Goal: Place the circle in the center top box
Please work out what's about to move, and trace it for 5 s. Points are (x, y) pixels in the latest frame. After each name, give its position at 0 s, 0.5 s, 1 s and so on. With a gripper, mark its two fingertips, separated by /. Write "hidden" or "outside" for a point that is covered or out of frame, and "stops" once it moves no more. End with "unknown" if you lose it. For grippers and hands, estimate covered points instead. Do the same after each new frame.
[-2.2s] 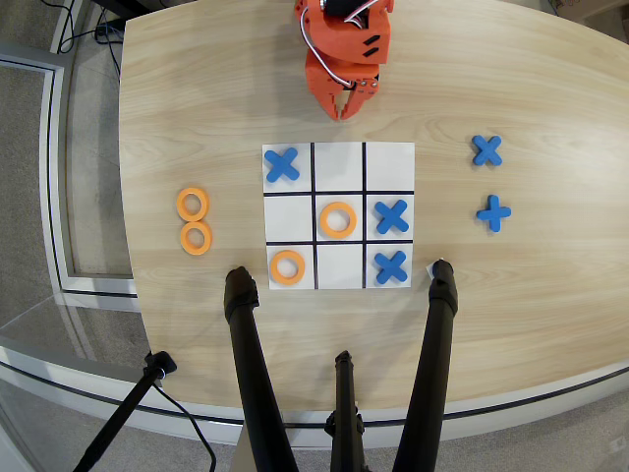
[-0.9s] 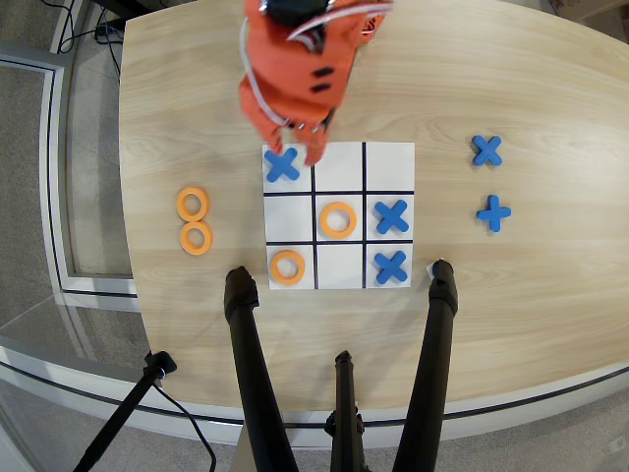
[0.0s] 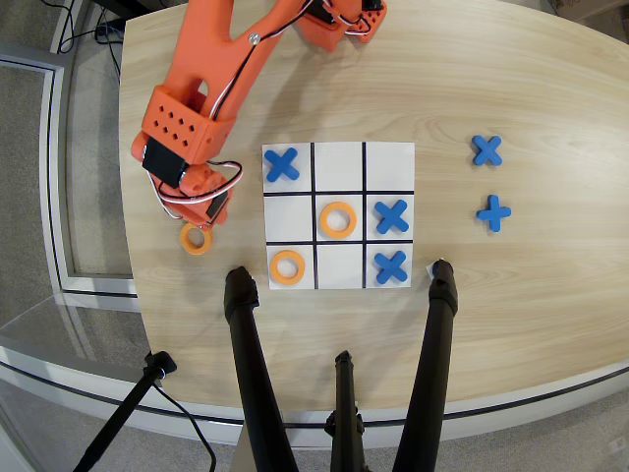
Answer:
gripper: (203, 207)/(215, 216) (192, 215)/(207, 226) (191, 211)/(206, 222) (190, 208)/(205, 219) (196, 204)/(211, 215) (199, 206)/(214, 217) (203, 196)/(218, 206) (208, 178)/(223, 188) (218, 157)/(232, 168) (223, 163)/(229, 167) (222, 163)/(224, 165)

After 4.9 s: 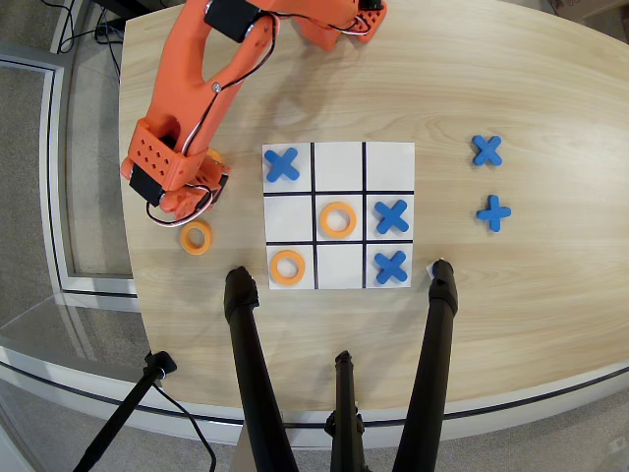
orange ring: (207, 165) (210, 162) hidden hidden hidden hidden (342, 265) hidden hidden hidden (337, 267)
gripper: (222, 163)/(224, 165) (224, 171)/(226, 173) (289, 202)/(292, 204) (345, 224)/(348, 225) (354, 254)/(357, 256) (357, 275)/(359, 277) (351, 274)/(353, 275) (349, 274)/(351, 276) (345, 272)/(355, 279) (346, 266)/(359, 275) (341, 221)/(356, 228)

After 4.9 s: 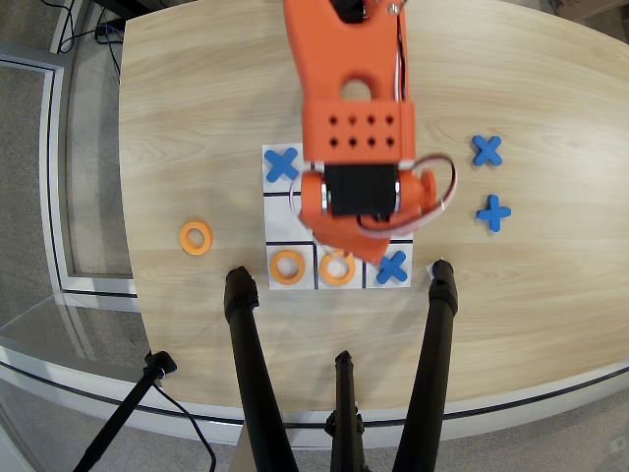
gripper: (341, 232)/(356, 240) (337, 182)/(353, 187) (336, 142)/(351, 144) (335, 137)/(349, 138) (337, 113)/(337, 113) (314, 110)/(314, 110) (249, 55)/(249, 55) (246, 28)/(246, 28) stops

